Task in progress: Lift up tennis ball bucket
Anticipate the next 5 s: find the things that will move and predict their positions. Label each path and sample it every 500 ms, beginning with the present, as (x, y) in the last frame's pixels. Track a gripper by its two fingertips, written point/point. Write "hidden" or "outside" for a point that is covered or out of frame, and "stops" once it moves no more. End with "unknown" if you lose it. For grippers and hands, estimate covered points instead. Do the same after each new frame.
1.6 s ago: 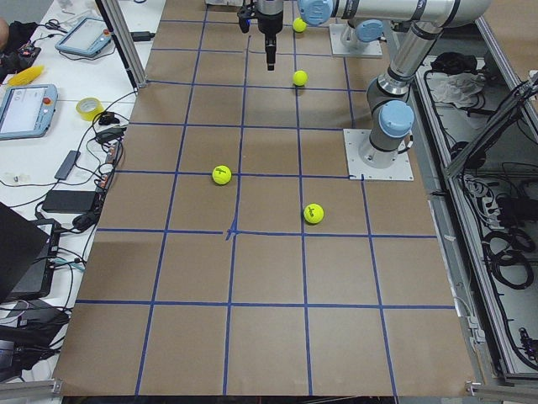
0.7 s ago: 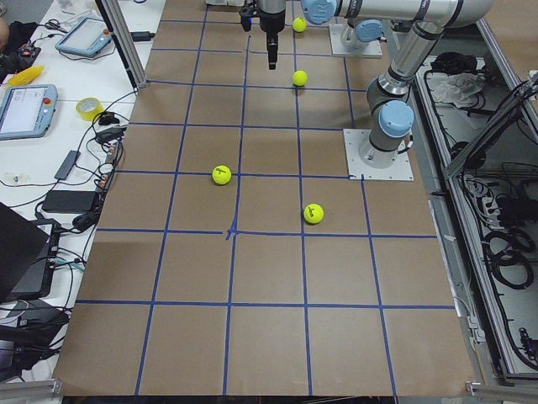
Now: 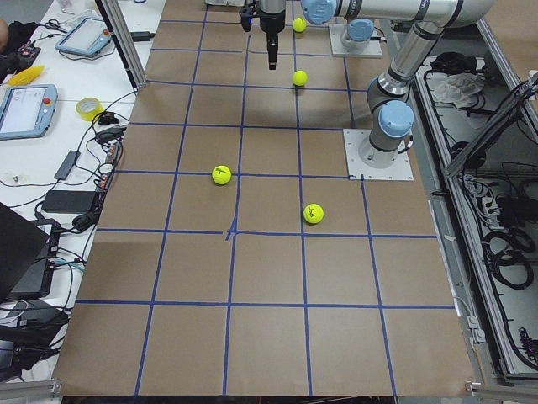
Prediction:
clear tennis ball can with white label: (224, 1) (224, 1) (224, 1) (224, 1) (224, 1) (224, 1) (224, 1) hidden hidden (225, 20) (226, 39)
left gripper: outside outside outside outside outside outside outside outside outside (207, 27)/(220, 32) (211, 48)/(226, 52)
right gripper: (272, 69)/(272, 61) (273, 69)/(273, 62) (273, 70)/(273, 62) (273, 70)/(273, 62) (273, 70)/(273, 62) (273, 70)/(273, 62) (273, 70)/(273, 62) (272, 69)/(272, 62) (269, 76)/(269, 68) (265, 87)/(265, 79) (263, 96)/(264, 87)

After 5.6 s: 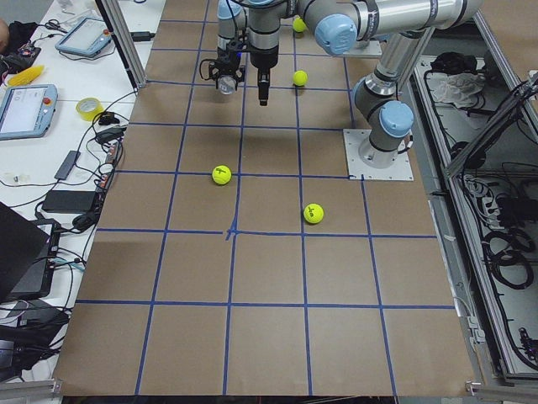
clear tennis ball can with white label: (228, 73) (230, 79) (232, 85) (234, 91) stops
left gripper: (218, 87)/(236, 88) (220, 92)/(239, 92) (222, 97)/(242, 97) (224, 102)/(245, 102) (219, 85)/(244, 85) outside outside outside outside outside outside
right gripper: (263, 105)/(264, 96) (263, 105)/(264, 96) (264, 106)/(265, 97) (264, 106)/(265, 97) (265, 107)/(265, 98) (253, 101)/(254, 93) (240, 94)/(242, 87) (236, 101)/(238, 94) (232, 109)/(235, 101) stops

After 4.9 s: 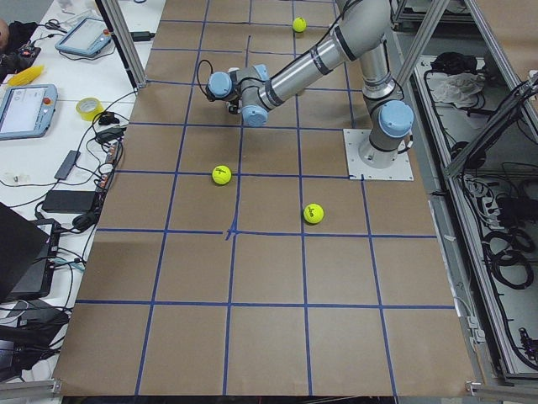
clear tennis ball can with white label: (235, 91) (230, 88) (224, 85) (219, 83) (214, 85) (209, 88) stops
right gripper: (233, 113)/(235, 106) (228, 104)/(230, 98) (223, 95)/(224, 89) (219, 86)/(219, 81) (213, 79)/(215, 75) (208, 73)/(211, 70) (209, 72)/(218, 64) (210, 70)/(225, 59) (216, 67)/(228, 54) (224, 62)/(229, 48) (240, 64)/(243, 53)

